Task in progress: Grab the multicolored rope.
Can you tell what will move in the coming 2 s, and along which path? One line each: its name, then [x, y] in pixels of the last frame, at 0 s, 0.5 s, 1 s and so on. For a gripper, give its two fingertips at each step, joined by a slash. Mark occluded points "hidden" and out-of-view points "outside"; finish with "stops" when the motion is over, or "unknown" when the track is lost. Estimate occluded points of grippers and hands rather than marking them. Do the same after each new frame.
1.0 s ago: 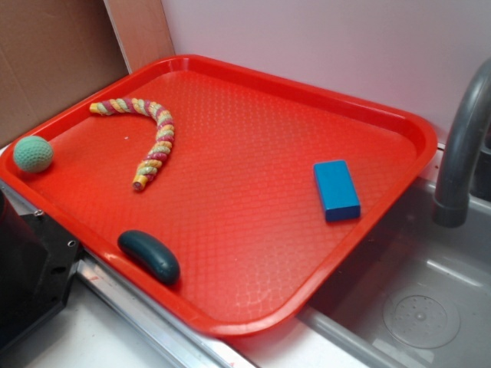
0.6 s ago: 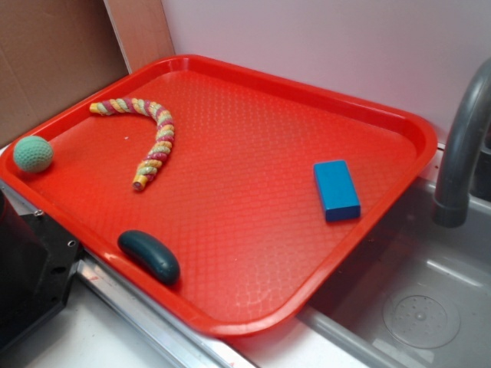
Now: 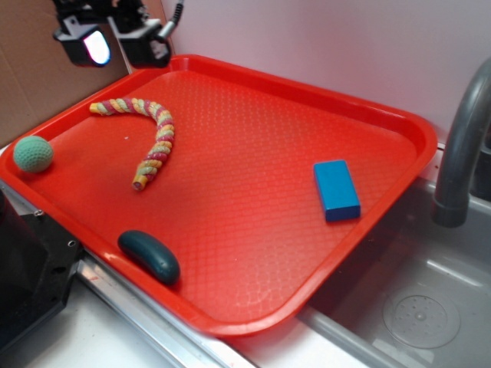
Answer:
multicolored rope: [159, 125] [159, 125] [152, 129] [135, 136] [117, 144]
robot's right gripper: [99, 68]/[148, 67] [129, 120]/[178, 105] [160, 132]/[205, 119] [163, 135]/[191, 129] [128, 115]/[149, 112]

